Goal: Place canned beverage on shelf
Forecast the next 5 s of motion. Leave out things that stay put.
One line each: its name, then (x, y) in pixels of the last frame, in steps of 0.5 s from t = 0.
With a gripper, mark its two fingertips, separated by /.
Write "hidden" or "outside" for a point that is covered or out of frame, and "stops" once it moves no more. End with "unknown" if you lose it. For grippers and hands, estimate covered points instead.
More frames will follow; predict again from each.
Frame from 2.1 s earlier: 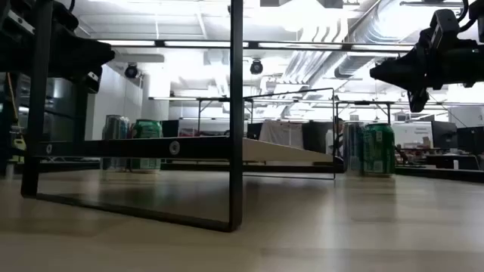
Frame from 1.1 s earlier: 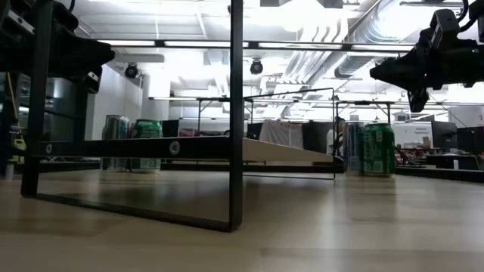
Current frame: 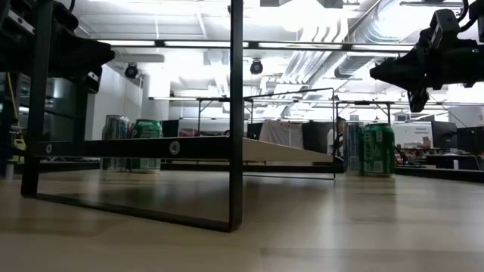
robot's right gripper: (369, 75)/(369, 75) (369, 75)/(369, 75) (369, 75)/(369, 75) (369, 75)/(369, 75) (369, 75)/(369, 75) (369, 75)/(369, 75) (369, 75)/(369, 75) (376, 36)/(376, 36) (351, 77)/(368, 85) (361, 120)/(390, 118) (366, 129)/(391, 127)

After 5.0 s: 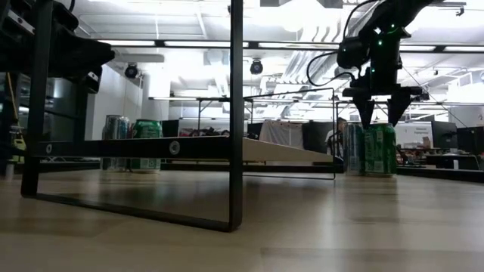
green soda can: (380, 150) (385, 140) (391, 122) (385, 73) (316, 59) (298, 113) (289, 114) (284, 115) (282, 119) stops
robot's right gripper: (365, 129)/(390, 128) (367, 143)/(389, 140) (379, 111)/(395, 115) (388, 42)/(390, 68) (318, 47)/(305, 58) (304, 104)/(286, 104) (293, 103)/(281, 106) (290, 103)/(278, 106) (286, 110)/(277, 112) stops

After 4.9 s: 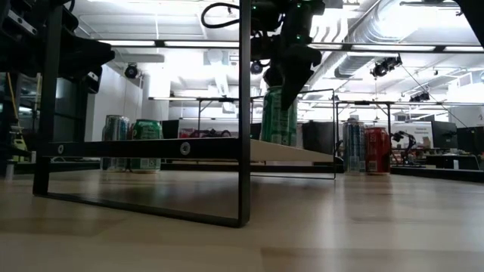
robot's right gripper: (283, 109)/(274, 112) (283, 109)/(273, 112) (285, 110)/(273, 112) (281, 96)/(270, 99) (271, 61)/(266, 70) (299, 59)/(291, 78) (308, 34)/(305, 52) (328, 54)/(332, 76) (323, 53)/(327, 74) (324, 57)/(326, 71) (319, 69)/(320, 69)

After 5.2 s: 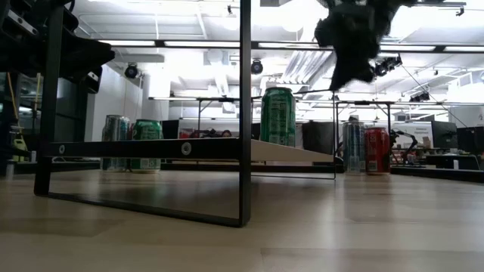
green soda can: (278, 119) (278, 119) (278, 119) (278, 119) (277, 119) (271, 120) (265, 121) (259, 122) (252, 123) (245, 124) (241, 124)
robot's right gripper: (330, 94)/(330, 94) (304, 110)/(304, 110) (306, 117)/(306, 117) (297, 116)/(297, 116) (294, 114)/(294, 114) (288, 118)/(288, 118) (276, 117)/(276, 117) (276, 110)/(276, 110) (258, 112)/(258, 112) (255, 110)/(255, 110) (279, 88)/(279, 88)

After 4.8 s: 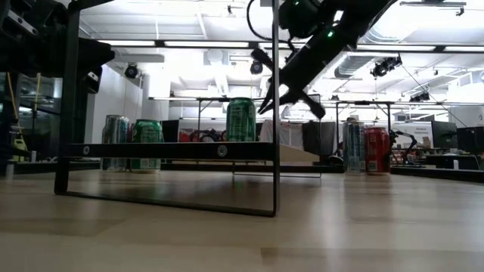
green soda can: (147, 146) (147, 146) (147, 146) (147, 146) (147, 146) (147, 146) (147, 146) (147, 146) (147, 146) (151, 146) (155, 134)
robot's left gripper: (114, 55)/(114, 55) (114, 55)/(114, 55) (118, 50)/(118, 50) outside (139, 17)/outside (163, 66)/(177, 57) (149, 103)/(160, 103) (153, 113)/(146, 112) (149, 124)/(136, 124) (156, 133)/(146, 134) (156, 123)/(150, 124)
robot's right gripper: (260, 111)/(260, 111) (301, 39)/(301, 39) (307, 19)/(310, 27) (301, 8)/(310, 27) (302, 12)/(313, 30) (308, 26)/(319, 42) (314, 36)/(325, 51) stops

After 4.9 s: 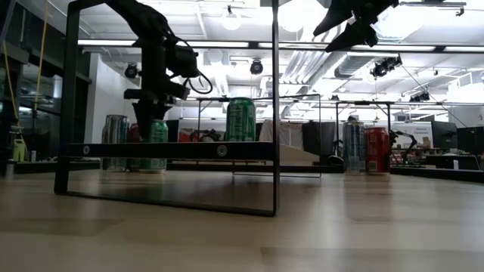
green soda can: (154, 146) (161, 88) (183, 96) (204, 105) (217, 110) (217, 110) (217, 110) (217, 110) (217, 110) (221, 112) (232, 114)
robot's left gripper: (155, 131)/(149, 132) (162, 75)/(157, 73) (195, 83)/(186, 81) (223, 95)/(210, 95) (223, 94)/(208, 93) (214, 53)/(205, 49) (204, 17)/(209, 5) (179, 36)/(186, 20) (179, 76)/(179, 76) (196, 109)/(196, 109) (205, 112)/(205, 112)

